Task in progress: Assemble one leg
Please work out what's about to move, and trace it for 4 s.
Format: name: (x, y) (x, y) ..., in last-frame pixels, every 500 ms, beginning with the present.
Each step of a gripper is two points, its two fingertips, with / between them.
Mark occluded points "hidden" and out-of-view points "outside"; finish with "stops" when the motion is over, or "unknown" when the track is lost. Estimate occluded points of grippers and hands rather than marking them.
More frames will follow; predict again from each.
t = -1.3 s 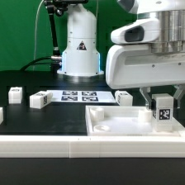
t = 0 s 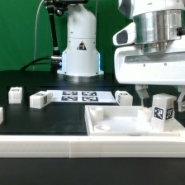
white table leg with tags: (163, 113) (163, 113) (163, 113) (163, 113) (163, 113) (163, 113) (154, 113) (151, 113) (151, 113)
white square tabletop: (128, 122) (128, 122) (128, 122) (128, 122) (128, 122) (129, 122) (123, 121) (121, 121) (121, 121)
gripper: (152, 108)/(175, 110) (146, 108)/(183, 107) (152, 107)/(183, 104) (152, 109)/(175, 105) (158, 108)/(170, 106) (157, 106)/(173, 106) (149, 106)/(165, 108) (143, 106)/(163, 109) (137, 105)/(170, 110)

